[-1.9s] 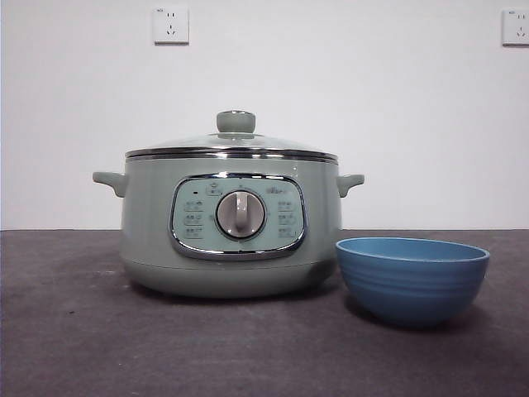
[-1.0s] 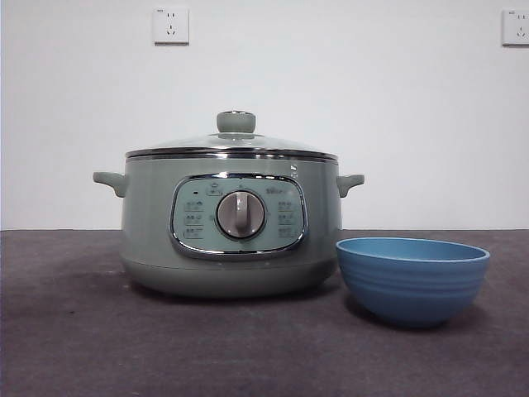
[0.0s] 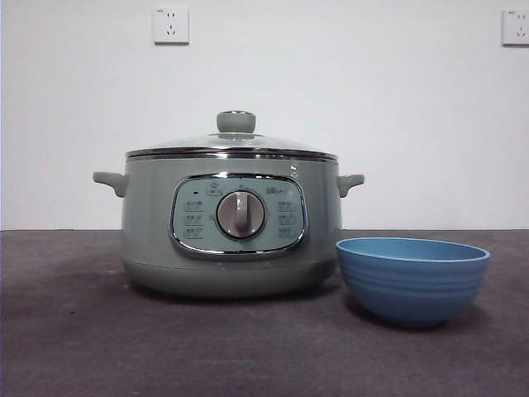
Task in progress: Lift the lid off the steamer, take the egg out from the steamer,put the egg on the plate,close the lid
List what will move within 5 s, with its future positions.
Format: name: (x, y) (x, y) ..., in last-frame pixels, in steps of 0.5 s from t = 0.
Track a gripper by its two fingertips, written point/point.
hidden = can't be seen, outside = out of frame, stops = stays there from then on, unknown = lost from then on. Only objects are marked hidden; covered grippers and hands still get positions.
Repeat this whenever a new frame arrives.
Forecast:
glass lid with green knob: (232, 141) (232, 141) (232, 141) (232, 141) (232, 141) (232, 141) (232, 141) (232, 141) (225, 130) hidden hidden
left gripper: outside outside outside (174, 58)/(222, 22) (205, 96)/(255, 77) (217, 130)/(265, 118) (219, 136)/(263, 130) (226, 133)/(263, 129) (220, 116)/(256, 112) outside outside
right gripper: outside outside outside outside outside outside outside outside outside (397, 0)/(443, 14) (326, 30)/(380, 48)

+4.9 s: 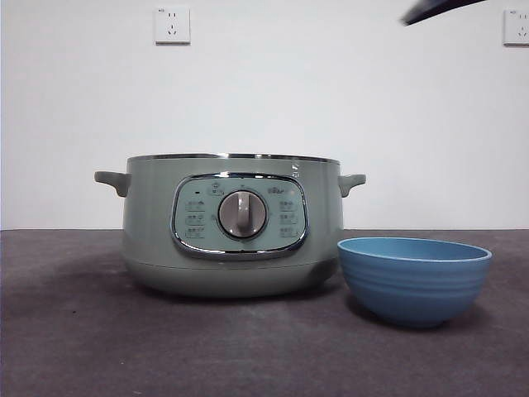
brown egg: hidden hidden hidden hidden hidden (307, 56) (420, 56) (423, 195) (407, 265) hidden hidden
right gripper: (351, 0)/(403, 22) (262, 104)/(322, 114) (221, 184)/(281, 187) (222, 215)/(261, 220) (229, 155)/(266, 164) (284, 52)/(325, 61) (394, 59)/(444, 55) (395, 199)/(445, 194) (379, 273)/(422, 267) (376, 282)/(421, 281) (368, 148)/(413, 159)

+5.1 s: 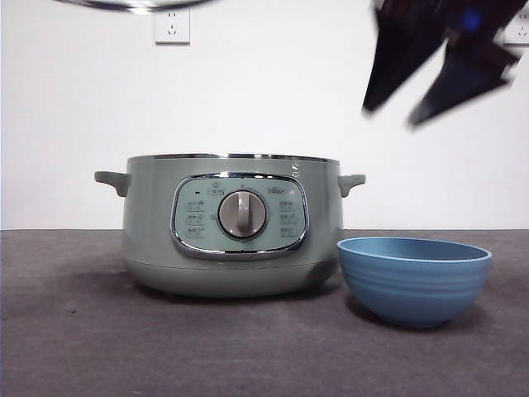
glass lid with green knob: (135, 0) (207, 76) (221, 123) (226, 136) (231, 138) stops
left gripper: outside (203, 55)/(242, 52) (218, 105)/(255, 103) (222, 125)/(258, 124) (227, 127)/(264, 125) (228, 130)/(264, 129) (230, 130)/(265, 130) (231, 130)/(266, 130) (232, 130)/(268, 130) (233, 131)/(269, 130) (227, 130)/(265, 130)

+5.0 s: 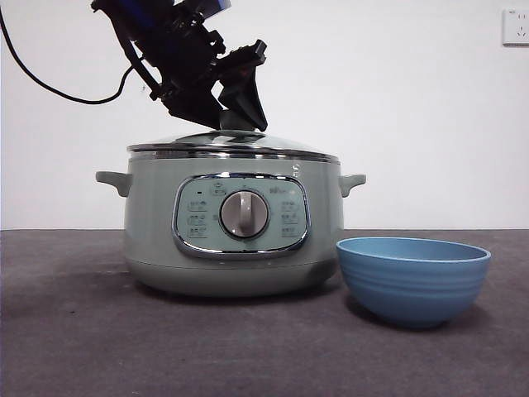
left gripper: (227, 130)/(264, 130) (225, 129)/(278, 125) (210, 81)/(256, 67) outside outside outside outside outside outside outside outside

